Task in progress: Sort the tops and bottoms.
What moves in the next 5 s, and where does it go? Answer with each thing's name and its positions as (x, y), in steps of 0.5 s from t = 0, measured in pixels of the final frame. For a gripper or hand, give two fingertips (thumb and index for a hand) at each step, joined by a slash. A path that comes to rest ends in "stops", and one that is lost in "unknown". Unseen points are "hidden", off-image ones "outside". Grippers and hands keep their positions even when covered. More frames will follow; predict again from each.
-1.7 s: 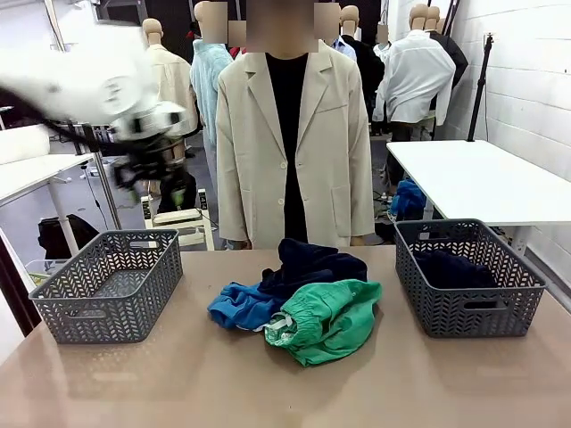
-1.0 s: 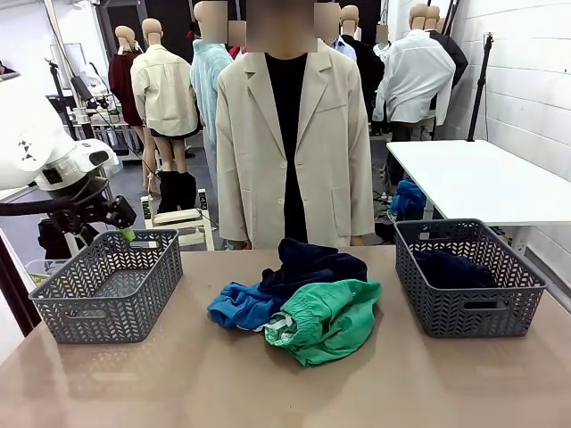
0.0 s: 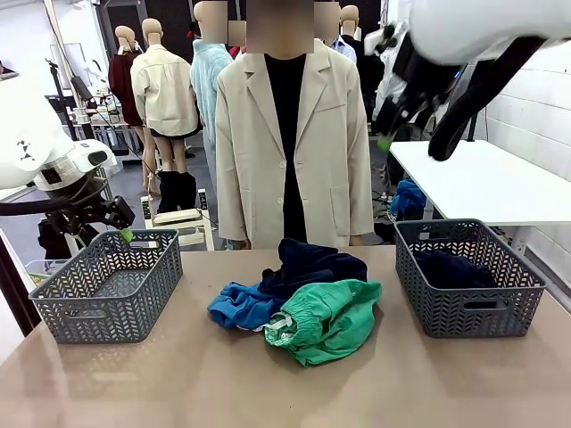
navy blue garment: (313, 267) (313, 267) (313, 267) (313, 267) (313, 267) (313, 268) (314, 268) (314, 268) (316, 259) (321, 237) (358, 156)
robot's right gripper: (420, 126)/(385, 143) (405, 151)/(372, 167) (397, 154)/(366, 170) (338, 214)/(316, 226) (316, 237)/(297, 248) (313, 240)/(295, 255) (310, 250)/(295, 264) (305, 253)/(299, 260) (304, 246)/(302, 248) (335, 168)/(332, 171) (361, 51)/(357, 54)

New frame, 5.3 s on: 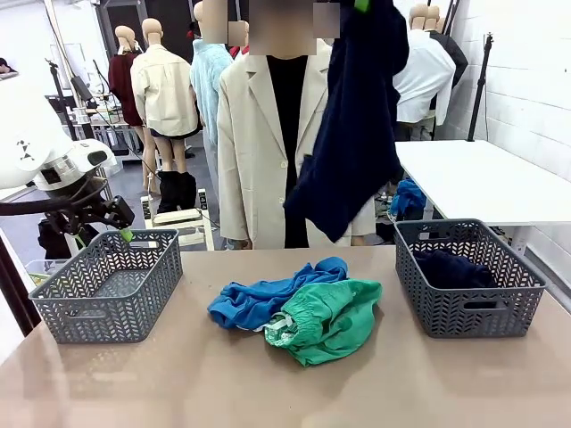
navy blue garment: (354, 121) (356, 114) (359, 110) (352, 111) (358, 110) (355, 111) (355, 111) (355, 111) (355, 111) (368, 112) (438, 135)
human hand on the left: (249, 255)/(244, 264) (248, 255)/(244, 264) (244, 255)/(239, 264) (234, 254)/(229, 263) (231, 255)/(227, 264) (244, 253)/(239, 262) (248, 252)/(244, 261) (243, 252)/(239, 261) (243, 252)/(238, 261) (248, 251)/(244, 260) (250, 252)/(246, 261)
human hand on the right: (353, 252)/(358, 261) (386, 241)/(395, 243) (423, 189)/(436, 188) (429, 163)/(444, 160) (419, 169)/(434, 169) (426, 171)/(440, 171) (432, 171)/(446, 171) (425, 170)/(439, 168) (424, 169)/(438, 167) (430, 169)/(443, 167) (431, 169)/(444, 167)
robot's right gripper: (365, 7)/(361, 10) outside outside outside outside outside outside outside outside outside (466, 13)/(461, 16)

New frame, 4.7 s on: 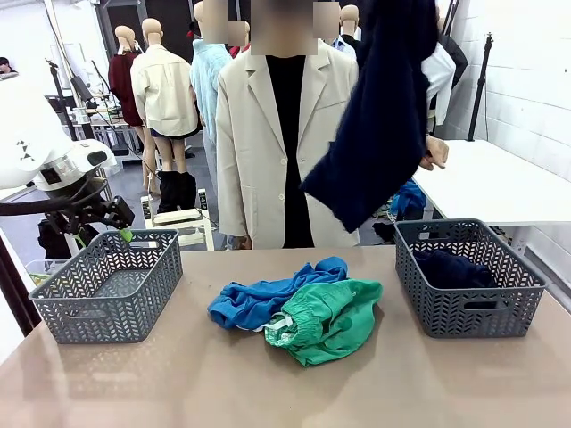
navy blue garment: (380, 113) (476, 149) (482, 190) (474, 210) (470, 214) (463, 242) (461, 258) stops
human hand on the right: (431, 169)/(444, 168) (431, 168)/(444, 166) (431, 168)/(444, 166) (431, 168)/(444, 167) (432, 169)/(444, 168) (433, 170)/(445, 169) (433, 170)/(446, 169) (434, 169)/(447, 169) (434, 169)/(447, 169) (428, 177)/(440, 178) (394, 214)/(403, 223)
robot's right gripper: outside (484, 42)/(480, 45) (497, 103)/(493, 105) (480, 145)/(476, 147) (482, 139)/(478, 141) (469, 199)/(465, 200) (459, 231)/(455, 232) (471, 202)/(452, 209) (487, 162)/(456, 175) (487, 165)/(456, 178) (502, 163)/(469, 175)

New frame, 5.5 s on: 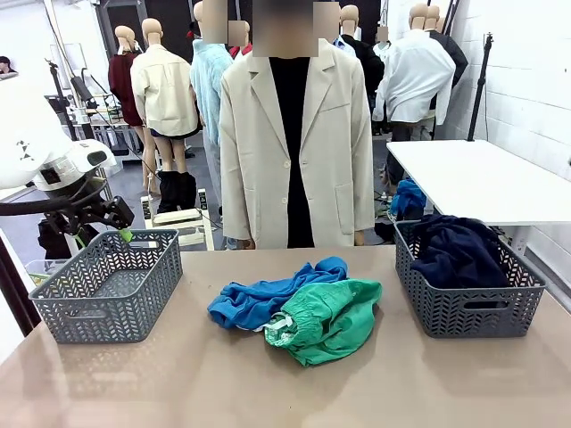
green shorts: (325, 320) (325, 320) (325, 320) (325, 320) (325, 320) (325, 320) (325, 322) (325, 321) (326, 320) (319, 305) (309, 286)
robot's left gripper: (127, 239)/(89, 243) (130, 238)/(93, 241) (218, 213)/(189, 199) (282, 245)/(259, 227) (285, 285)/(261, 265) (317, 305)/(297, 283) (326, 314)/(308, 293) (325, 307)/(314, 294) (318, 307)/(316, 304) (318, 292)/(317, 292) (293, 194)/(293, 194)

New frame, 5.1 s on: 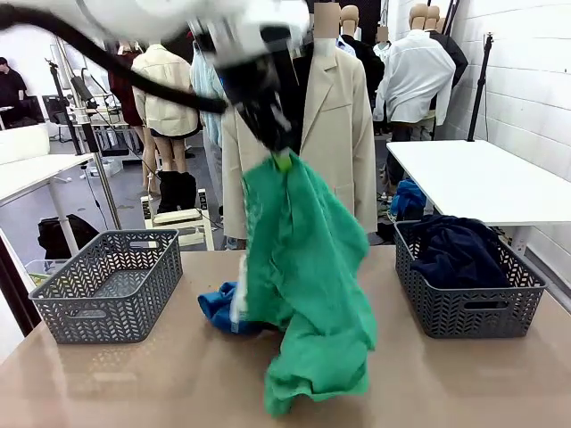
green shorts: (307, 282) (290, 216) (279, 178) (284, 195) (283, 190) (282, 186) (281, 186) (280, 186) (309, 169) (398, 116) (418, 125)
robot's left gripper: (287, 170)/(286, 170) (261, 63)/(260, 63) (246, 25)/(245, 25) (246, 30)/(245, 30) (246, 29)/(245, 29) (246, 29)/(246, 29) (246, 29)/(246, 29) (246, 29)/(246, 29) (275, 10)/(274, 10) outside outside

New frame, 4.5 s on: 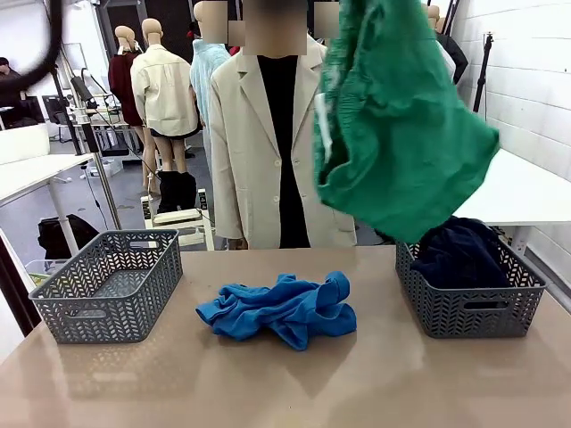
green shorts: (398, 116) (418, 125) (436, 134) (447, 144) (457, 163) (463, 215) (465, 240) (464, 244) (463, 252) (462, 259) (463, 258)
robot's left gripper: outside outside outside outside (462, 31)/(461, 31) (473, 127)/(472, 127) (480, 173)/(479, 173) (476, 175)/(476, 175) (437, 249)/(437, 249) (452, 272)/(451, 272) (456, 258)/(455, 258)

